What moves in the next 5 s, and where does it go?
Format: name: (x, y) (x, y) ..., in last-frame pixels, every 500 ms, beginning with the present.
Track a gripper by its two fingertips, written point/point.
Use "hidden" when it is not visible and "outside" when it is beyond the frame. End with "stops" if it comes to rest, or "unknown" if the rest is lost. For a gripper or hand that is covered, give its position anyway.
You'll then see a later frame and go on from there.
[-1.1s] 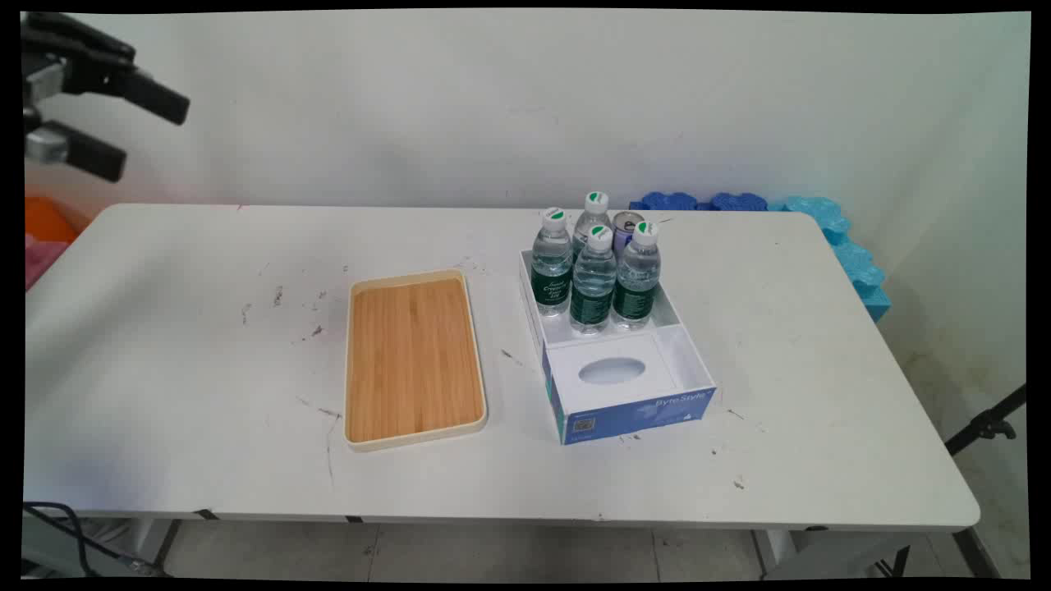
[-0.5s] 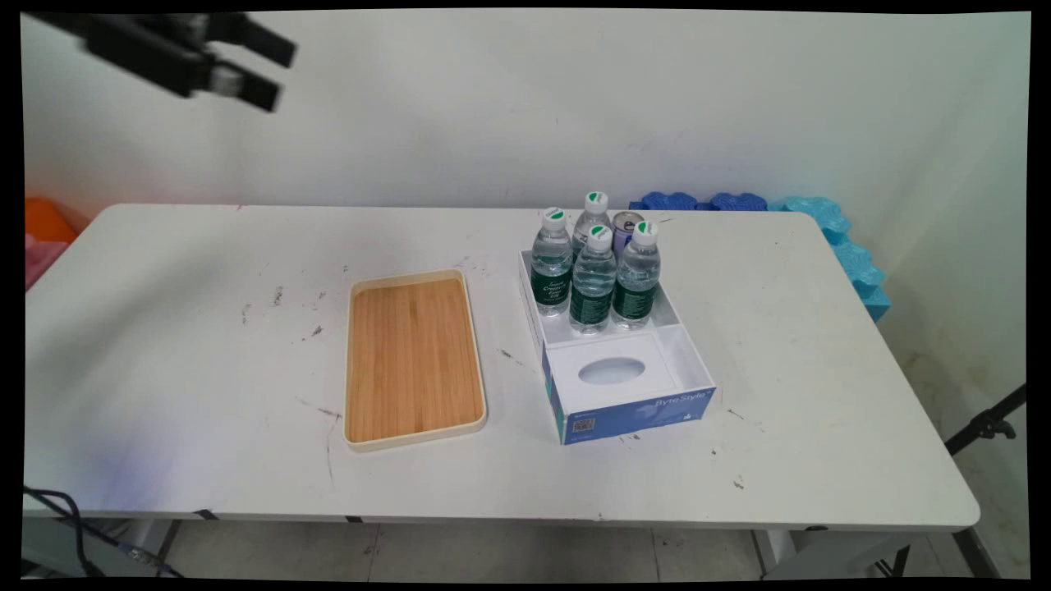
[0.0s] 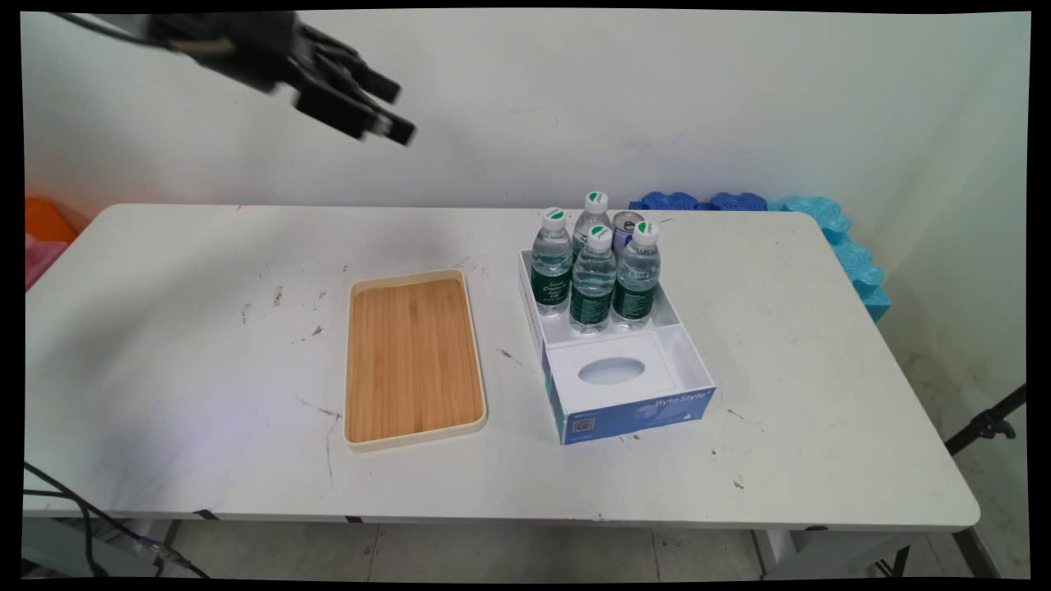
water bottle with green label: (552, 266) (552, 266) (552, 266) (552, 266) (552, 266) (551, 264) (546, 251) (532, 224) (480, 212) (441, 246) (428, 304)
black robot gripper: (411, 135)/(397, 95) (466, 195)/(453, 155) (509, 244)/(497, 201) (534, 261)/(526, 219) (551, 269)/(544, 229) (554, 266)/(549, 232) (552, 253)/(547, 223) (536, 226)/(532, 194) (480, 215)/(476, 181) (439, 250)/(437, 215) (428, 308)/(429, 270)

